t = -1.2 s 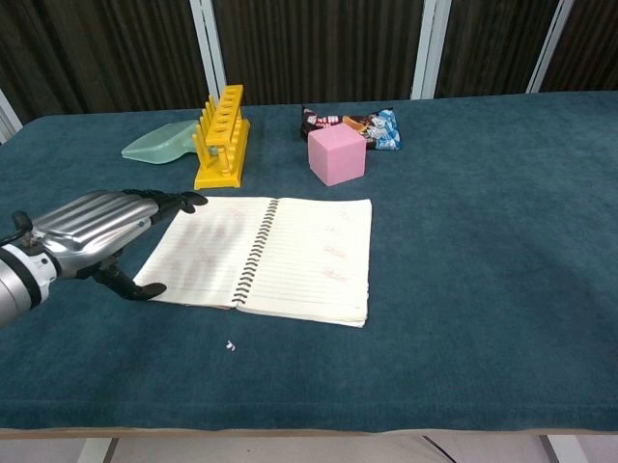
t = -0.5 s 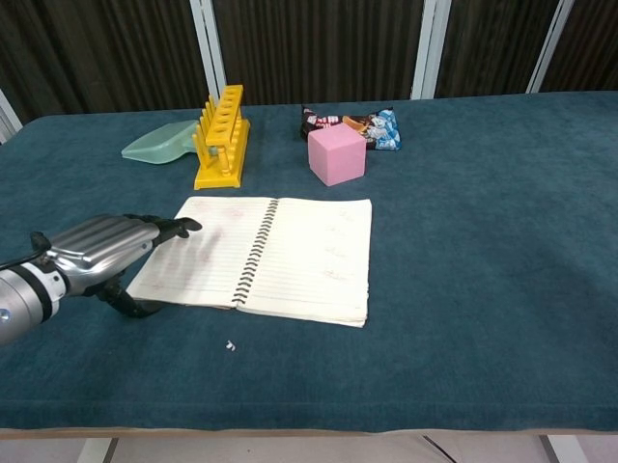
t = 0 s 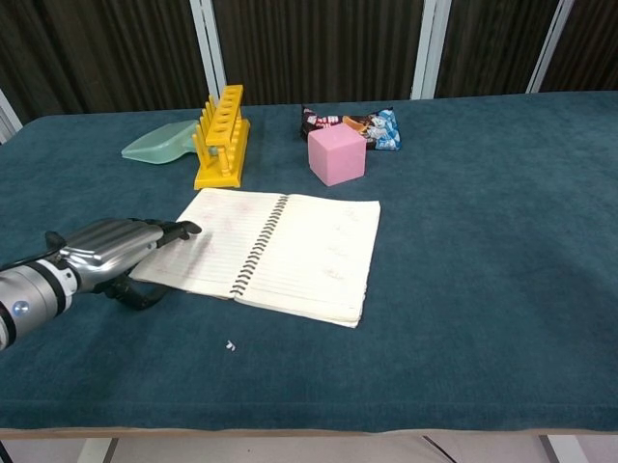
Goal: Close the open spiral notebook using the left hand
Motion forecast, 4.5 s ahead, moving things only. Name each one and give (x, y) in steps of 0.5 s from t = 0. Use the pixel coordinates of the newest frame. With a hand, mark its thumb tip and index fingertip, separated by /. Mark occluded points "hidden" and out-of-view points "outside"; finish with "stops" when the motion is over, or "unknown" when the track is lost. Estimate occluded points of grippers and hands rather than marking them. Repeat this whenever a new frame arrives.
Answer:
spiral notebook: (263, 253) (265, 252) (274, 246) (285, 244) (285, 259) (302, 273) (311, 285) stops
robot hand: (172, 284)/(201, 230) (174, 277)/(204, 230) (185, 245)/(213, 210) (191, 226)/(206, 213) (180, 233)/(198, 228) (251, 246)/(287, 227) (300, 255)/(387, 187) (290, 253)/(330, 197) (279, 264)/(312, 230) (14, 170)/(33, 119)

